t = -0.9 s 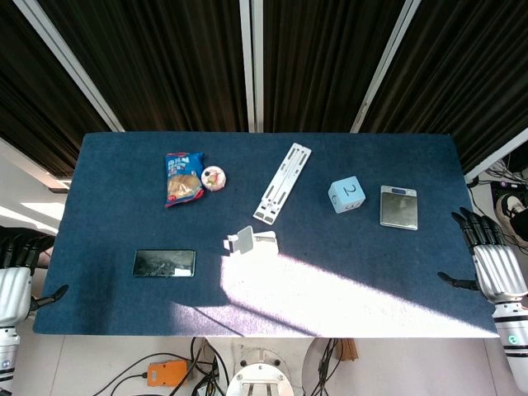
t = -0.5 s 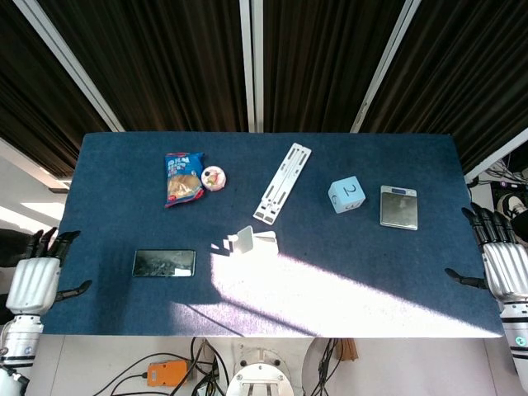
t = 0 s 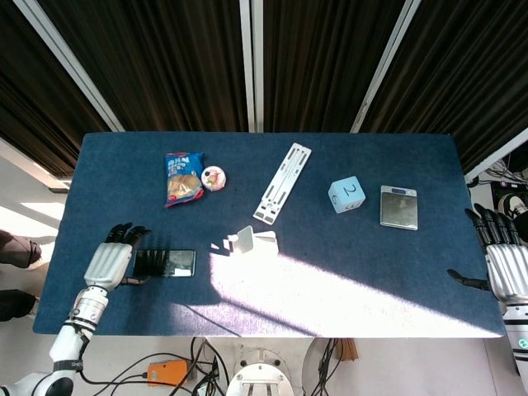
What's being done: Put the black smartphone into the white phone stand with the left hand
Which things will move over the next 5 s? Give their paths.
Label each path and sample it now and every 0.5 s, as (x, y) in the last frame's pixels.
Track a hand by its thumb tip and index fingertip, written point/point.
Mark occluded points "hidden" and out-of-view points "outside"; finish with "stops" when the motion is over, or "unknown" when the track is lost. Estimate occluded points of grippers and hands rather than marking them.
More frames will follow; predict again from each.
black smartphone: (164, 263) (164, 263) (164, 263) (163, 263) (164, 261) (168, 256) (184, 244) (219, 234) (240, 234) (246, 234) (248, 236)
left robot hand: (145, 281)/(149, 230) (159, 285)/(164, 241) (172, 285)/(177, 244) (172, 282)/(176, 246) (176, 278)/(177, 245) (183, 272)/(180, 238) (200, 259)/(195, 225) (233, 249)/(227, 215) (253, 248)/(247, 215) (259, 248)/(252, 215) (260, 249)/(253, 217)
right robot hand: (448, 271)/(465, 210) (448, 271)/(465, 210) (449, 271)/(466, 211) (449, 272)/(467, 212) (449, 273)/(467, 212) (449, 273)/(467, 212) (451, 273)/(469, 212) (454, 274)/(472, 214) (456, 275)/(475, 216) stops

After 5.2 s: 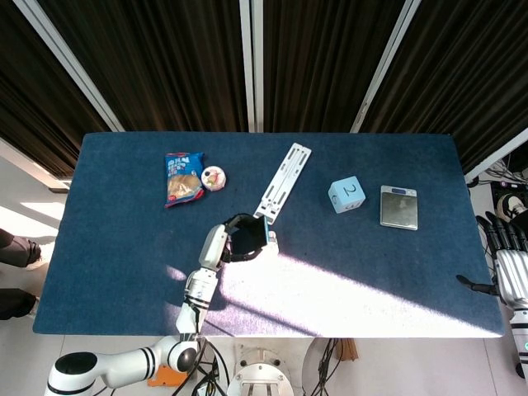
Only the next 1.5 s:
left robot hand: (261, 250)/(254, 218) (262, 256)/(254, 213) (234, 256)/(224, 201) (150, 261)/(139, 206)

